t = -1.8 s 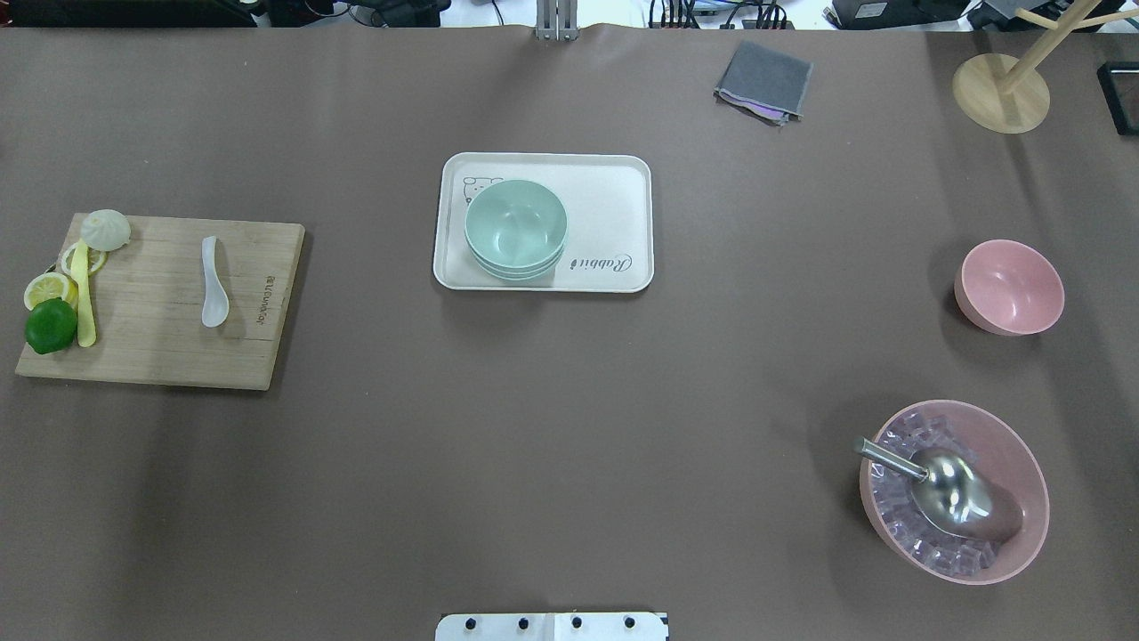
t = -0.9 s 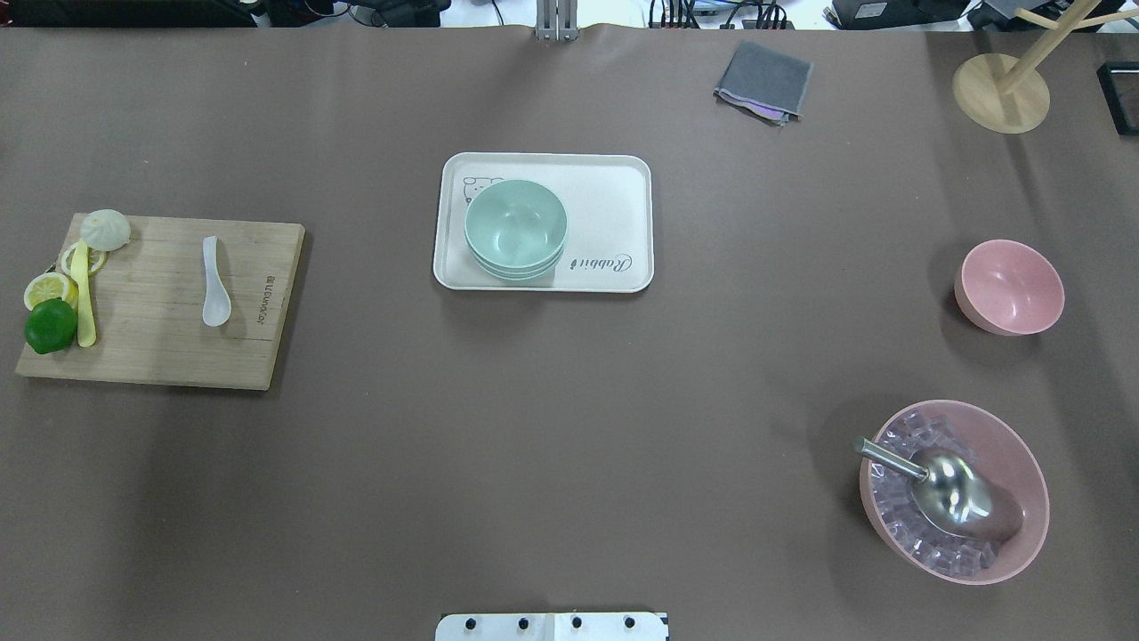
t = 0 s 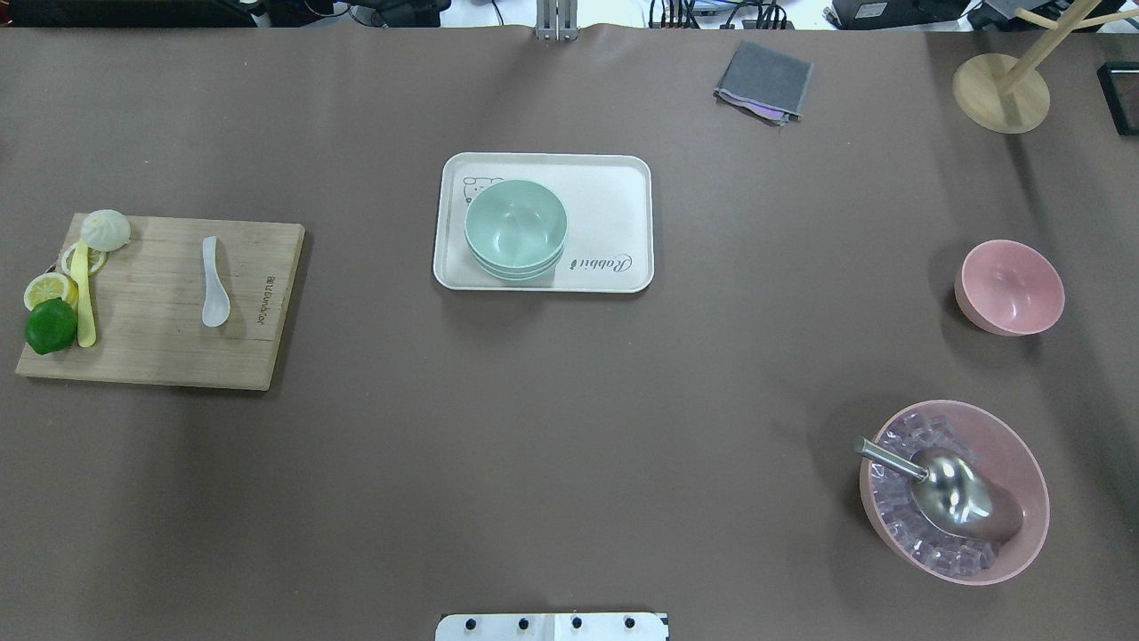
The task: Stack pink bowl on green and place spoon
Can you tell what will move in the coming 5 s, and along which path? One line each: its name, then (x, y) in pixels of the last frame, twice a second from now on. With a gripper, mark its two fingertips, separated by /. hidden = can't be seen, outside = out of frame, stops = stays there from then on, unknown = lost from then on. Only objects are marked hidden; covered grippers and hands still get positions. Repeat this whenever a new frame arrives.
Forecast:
small pink bowl: (1009, 287) (1009, 287) (1009, 287) (1009, 287) (1009, 287) (1009, 287) (1013, 283) (1003, 270) (935, 223) (817, 176) (655, 166)
robot's left gripper: outside outside outside outside outside outside outside outside outside outside outside/(0, 175)
robot's right gripper: outside outside outside outside (1081, 253)/outside (1051, 274)/(1101, 276) (1049, 275)/(1070, 275) (1050, 267)/(1052, 267) (996, 218)/(998, 218) (858, 174)/(860, 175) (706, 172)/(708, 173)

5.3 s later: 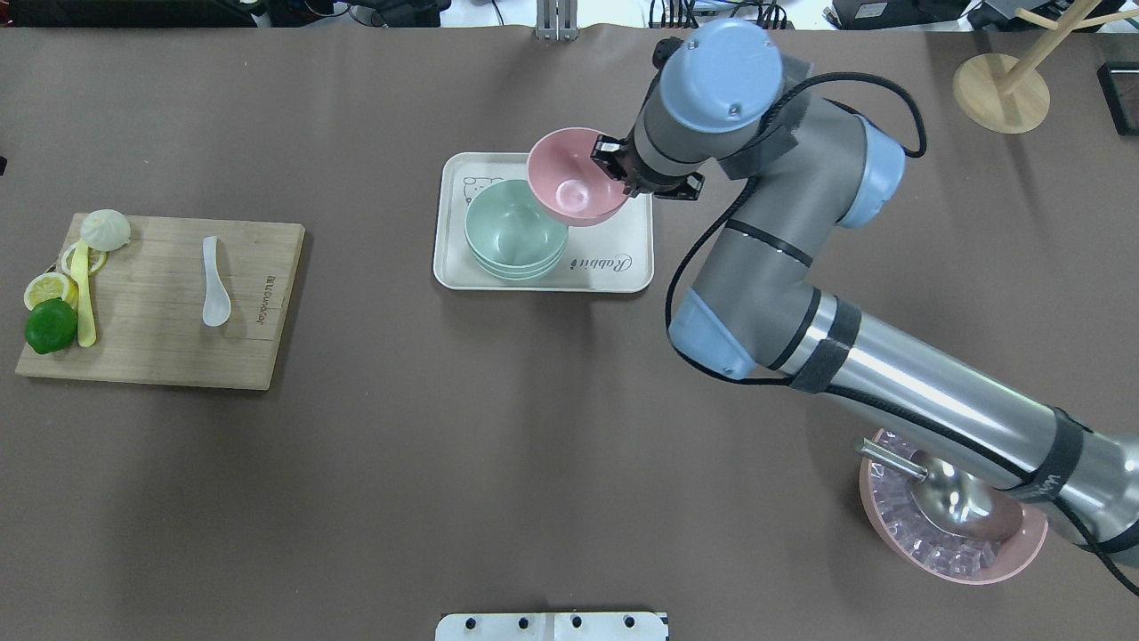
small pink bowl: (578, 176) (513, 206) (500, 210) (506, 216) (510, 219) stops
robot's left gripper: outside/(5, 177) outside/(12, 180) outside/(15, 181) outside/(18, 184) outside/(19, 184) outside/(20, 184) outside/(24, 181) (63, 183)/(111, 200) (156, 235)/(207, 232) (189, 261)/(242, 255) (195, 273)/(254, 268)
robot's right gripper: (633, 186)/(636, 187) (563, 219)/(565, 221) (553, 222)/(556, 223) (558, 227)/(561, 228) (559, 231)/(561, 232) (560, 229)/(563, 230) (548, 203)/(593, 219) (595, 184)/(661, 202) (696, 161)/(764, 171) (798, 129)/(867, 131) (887, 122)/(955, 119)

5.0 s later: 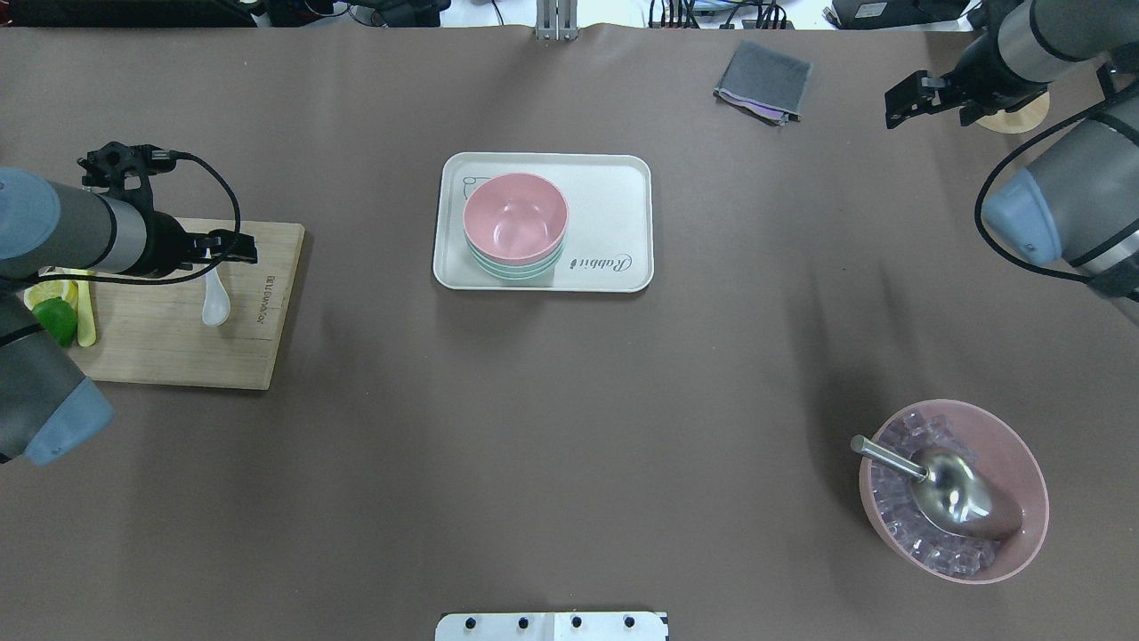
white soup spoon: (214, 285) (214, 285) (214, 285) (217, 285) (212, 285) (237, 275) (319, 230) (419, 193) (501, 188) (525, 203) (529, 208)
robot's left gripper: (194, 274)/(253, 269) (175, 274)/(238, 273) (183, 275)/(235, 275) (207, 274)/(225, 274) (211, 274)/(222, 274) (245, 262)/(255, 262) (320, 219)/(331, 219) (423, 177)/(435, 176) (503, 179)/(514, 178) (527, 196)/(538, 196) (525, 203)/(536, 203)
robot's right gripper: (890, 122)/(958, 119) (943, 128)/(1012, 123) (987, 139)/(1058, 134) (1006, 140)/(1077, 136) (1007, 140)/(1079, 136) (1027, 156)/(1100, 152) (1111, 219)/outside outside outside stops

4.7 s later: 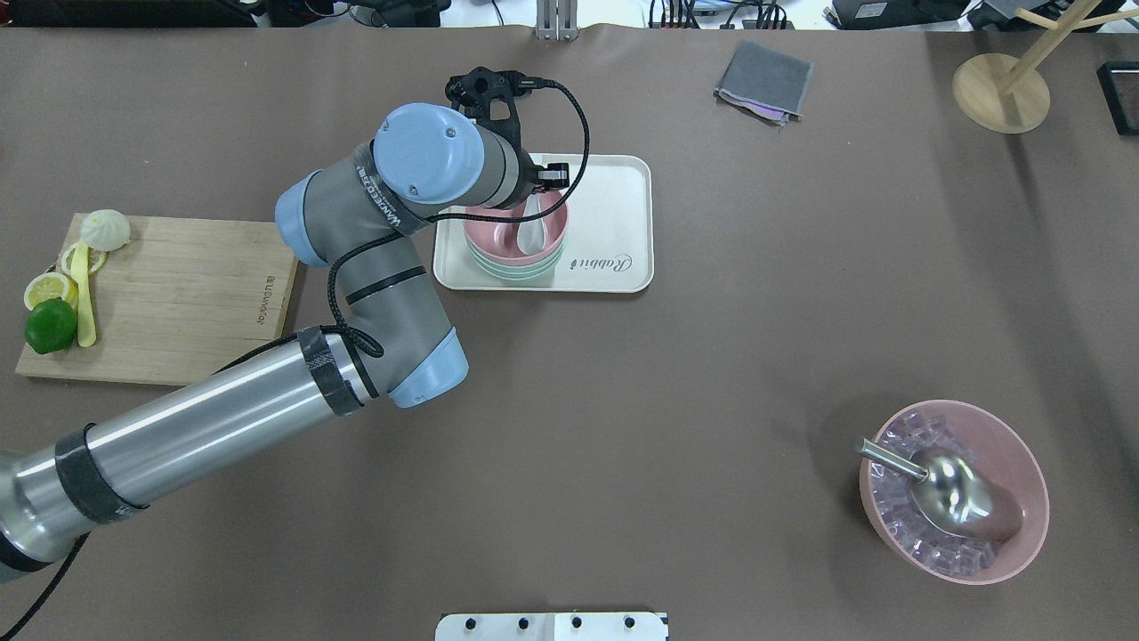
robot's left gripper: (527, 201)/(538, 201) (525, 205)/(536, 204) (502, 210)/(549, 209) (461, 193)/(521, 196) (309, 167)/(371, 184) (115, 165)/(178, 197) outside/(19, 249) outside outside stops

